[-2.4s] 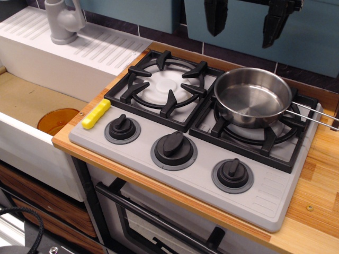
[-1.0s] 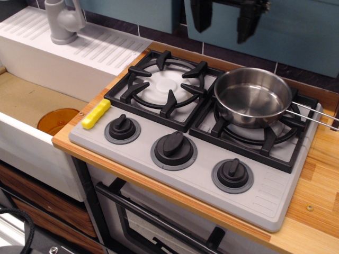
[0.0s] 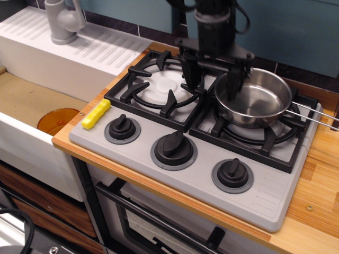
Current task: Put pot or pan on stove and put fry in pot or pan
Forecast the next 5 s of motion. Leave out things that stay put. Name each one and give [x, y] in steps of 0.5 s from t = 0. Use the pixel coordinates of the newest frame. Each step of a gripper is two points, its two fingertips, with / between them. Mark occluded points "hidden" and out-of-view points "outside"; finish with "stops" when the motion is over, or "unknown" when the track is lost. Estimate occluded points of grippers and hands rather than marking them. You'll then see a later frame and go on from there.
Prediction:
steel pot with wire handle: [254, 98] [254, 98] [263, 103] [265, 112] [265, 93] [245, 57] [206, 47] [176, 48] [157, 55] [158, 69] [163, 74]
black robot gripper: [193, 89]/[231, 101] [205, 99]/[244, 111] [216, 107]/[237, 112] [222, 108]/[231, 111] [223, 86]/[229, 88] [203, 50]/[209, 53] [168, 41]/[174, 43] [142, 46]/[149, 48] [126, 52]/[132, 55] [126, 66]/[140, 70] [129, 63]/[155, 67]

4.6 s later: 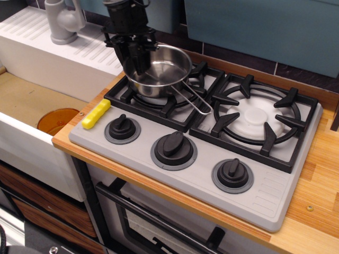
steel pot with wire handle: [158, 71] [165, 74] stops
black robot gripper: [126, 69]/[142, 74] [129, 62]/[158, 65] [128, 50]/[160, 52] [120, 40]/[153, 45] [113, 29]/[147, 38] [92, 34]/[127, 44] [74, 58]/[109, 68] [79, 79]/[111, 90] [82, 94]/[112, 106] [75, 103]/[106, 115] [74, 108]/[105, 120]

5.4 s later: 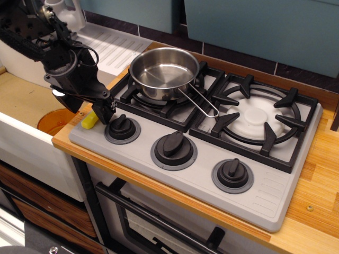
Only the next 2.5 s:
yellow toy fry: [96, 114] [92, 115] [88, 116] [92, 101] [103, 74] [116, 50]
black robot gripper: [74, 113]/[105, 124] [77, 114]/[100, 123] [79, 116]/[94, 123] [86, 101]/[99, 107] [95, 76]/[109, 81] [108, 53]/[123, 57]

